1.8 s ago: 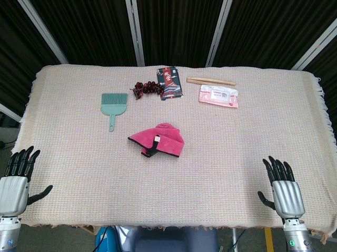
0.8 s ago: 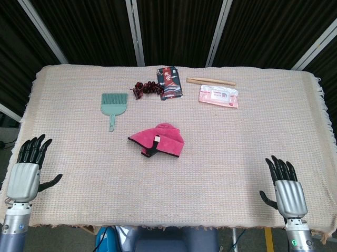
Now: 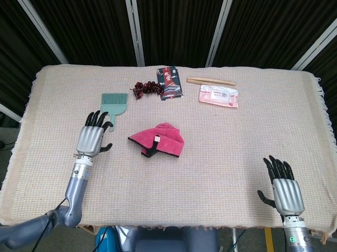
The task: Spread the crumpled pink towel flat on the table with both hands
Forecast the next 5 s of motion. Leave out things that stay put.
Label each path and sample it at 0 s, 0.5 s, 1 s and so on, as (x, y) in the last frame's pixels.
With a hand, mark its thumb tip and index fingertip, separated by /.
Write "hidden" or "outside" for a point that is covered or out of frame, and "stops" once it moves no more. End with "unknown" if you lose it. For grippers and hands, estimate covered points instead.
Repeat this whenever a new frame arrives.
pink towel with black trim: (160, 140) (160, 140) (160, 140) (160, 140) (162, 141) (165, 140) (181, 134) (195, 131) (206, 128) (205, 124) (199, 119)
left robot hand: (112, 144)/(112, 125) (126, 143)/(127, 129) (134, 141)/(135, 131) (134, 140)/(135, 133) (138, 135)/(139, 130) (155, 117)/(157, 113) (193, 113)/(196, 107) (209, 109)/(213, 104) (221, 106)/(225, 101) (217, 103)/(222, 97) (210, 97)/(214, 91)
right robot hand: (258, 191)/(264, 159) (259, 190)/(266, 158) (260, 190)/(267, 158) (259, 191)/(267, 158) (259, 191)/(265, 158) (256, 186)/(264, 153) (247, 173)/(258, 139) (228, 168)/(238, 136) (210, 164)/(221, 132) (201, 160)/(212, 128) (207, 152)/(220, 124)

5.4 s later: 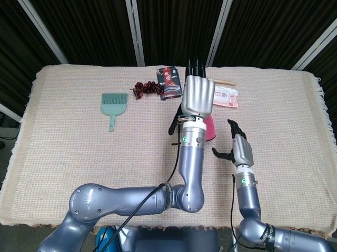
pink towel with black trim: (195, 118) (193, 115) (174, 117) (169, 121) (180, 122) (183, 121) (186, 121) (187, 122) (189, 122) (192, 125) (196, 127)
left robot hand: (205, 97)/(210, 91) (205, 89)/(210, 83) (190, 90)/(194, 84) (188, 98)/(191, 92) (201, 103)/(204, 97) (206, 104)/(209, 98) (210, 105)/(214, 99) (212, 106)/(216, 100) (213, 106)/(218, 99) (211, 108)/(216, 101) (206, 109)/(210, 103)
right robot hand: (213, 148)/(228, 120) (217, 148)/(233, 120) (221, 148)/(237, 121) (224, 150)/(240, 122) (221, 153)/(236, 125) (213, 156)/(224, 130) (211, 154)/(215, 135) (212, 149)/(213, 140) (212, 150)/(214, 142) (216, 146)/(219, 138) (222, 140)/(227, 129)

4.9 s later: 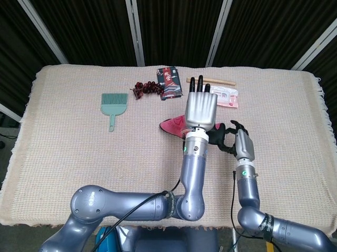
pink towel with black trim: (195, 128) (202, 123) (194, 116) (189, 109) (190, 109) (189, 121) (185, 132) (183, 138) (182, 145) (181, 151) (177, 155)
left robot hand: (209, 110)/(213, 103) (194, 108)/(196, 102) (175, 98)/(177, 92) (168, 94)/(170, 88) (167, 101)/(169, 95) (159, 124)/(160, 116) (155, 142)/(155, 135) (152, 154)/(151, 148) (150, 164)/(150, 158) (148, 172)/(148, 166) (144, 179)/(146, 169)
right robot hand: (220, 143)/(225, 132) (231, 129)/(234, 118) (228, 113)/(230, 104) (225, 99)/(228, 90) (228, 105)/(231, 97) (230, 125)/(232, 118) (229, 145)/(231, 139) (228, 156)/(230, 151) (228, 165)/(230, 160) (227, 172)/(230, 167) (226, 178)/(229, 166)

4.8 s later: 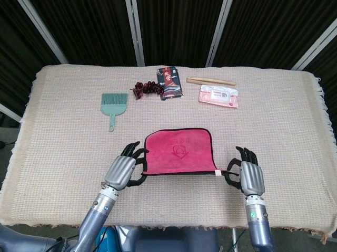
pink towel with black trim: (179, 153) (175, 158) (173, 160) (173, 160) (173, 160) (173, 160) (173, 160) (172, 160) stops
left robot hand: (145, 175)/(145, 170) (143, 185)/(147, 166) (138, 190)/(145, 163) (131, 192)/(140, 160) (124, 176)/(134, 157) (127, 161)/(140, 141) (139, 160)/(151, 138) (139, 159)/(149, 138) (130, 152)/(139, 130) (124, 146)/(134, 123) (114, 146)/(119, 114)
right robot hand: (226, 176)/(228, 171) (227, 180)/(231, 159) (229, 183)/(235, 154) (232, 185)/(238, 155) (233, 184)/(240, 154) (235, 179)/(243, 150) (236, 177)/(245, 147) (235, 177)/(244, 147) (234, 178)/(243, 148) (233, 178)/(241, 148) (224, 179)/(225, 148)

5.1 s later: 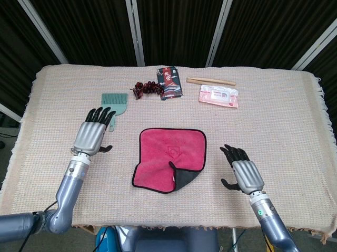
left robot hand: (112, 146)/(115, 112) (84, 164)/(80, 128) (74, 172)/(67, 135) (75, 173)/(69, 136) (76, 174)/(70, 137) (76, 174)/(70, 138) (76, 174)/(70, 138) (77, 175)/(71, 139) (77, 176)/(71, 139) (78, 177)/(72, 140) (78, 177)/(73, 142)
right robot hand: (222, 180)/(221, 148) (206, 180)/(202, 160) (193, 180)/(188, 165) (190, 180)/(185, 166) (187, 181)/(182, 170) (184, 183)/(180, 174) (187, 182)/(183, 173) (194, 182)/(191, 174) (198, 184)/(195, 177) (200, 186)/(196, 179) (204, 187)/(198, 174)

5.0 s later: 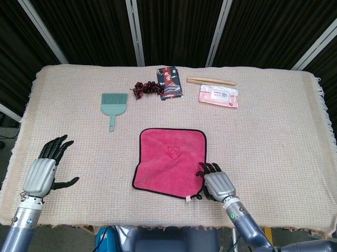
left robot hand: (78, 177)/(73, 142) (77, 177)/(72, 141) (81, 175)/(81, 145) (96, 162)/(103, 141) (119, 152)/(130, 135) (132, 154)/(143, 136) (136, 158)/(146, 139) (126, 152)/(135, 132) (121, 149)/(132, 128) (130, 164)/(142, 146) (124, 185)/(138, 169)
right robot hand: (204, 187)/(197, 175) (214, 179)/(206, 159) (233, 176)/(227, 154) (242, 175)/(238, 151) (242, 174)/(238, 151) (243, 174)/(238, 150) (242, 174)/(238, 151) (239, 175)/(235, 152) stops

